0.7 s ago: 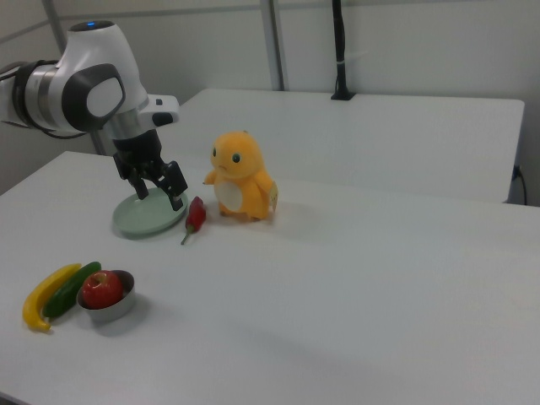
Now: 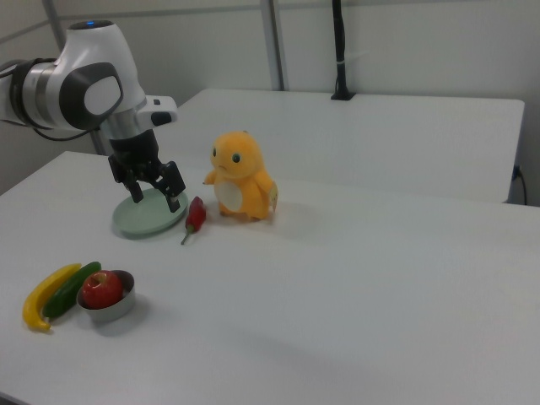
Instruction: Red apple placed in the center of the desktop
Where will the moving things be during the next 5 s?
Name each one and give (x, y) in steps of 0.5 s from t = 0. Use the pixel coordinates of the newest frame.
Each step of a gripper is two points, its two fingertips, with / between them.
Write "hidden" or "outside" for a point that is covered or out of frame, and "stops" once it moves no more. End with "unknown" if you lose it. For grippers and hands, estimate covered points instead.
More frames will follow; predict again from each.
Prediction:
red apple: (102, 290) (102, 290) (102, 290) (102, 290) (103, 288) (116, 269) (128, 249) (142, 233) (163, 241) (185, 249) (194, 253)
gripper: (176, 209)/(142, 201) (165, 222)/(131, 215) (131, 253)/(95, 248) (118, 273)/(82, 270) (121, 281)/(85, 278) (116, 283)/(90, 281) (120, 254)/(95, 253) (159, 227)/(135, 223) (191, 241)/(168, 235) (199, 247)/(177, 241) (208, 247)/(181, 239)

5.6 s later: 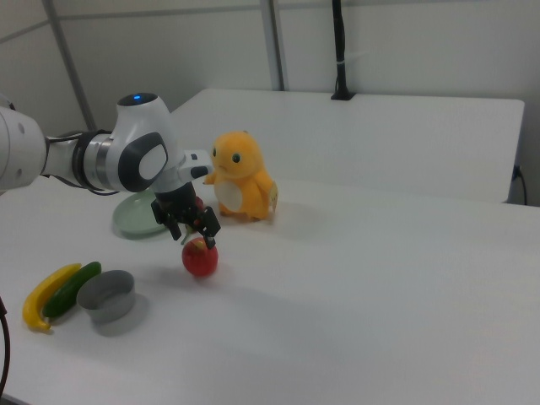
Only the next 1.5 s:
gripper: (211, 246)/(180, 239) (189, 211)/(156, 204) (178, 186)/(147, 176) (177, 189)/(146, 178)

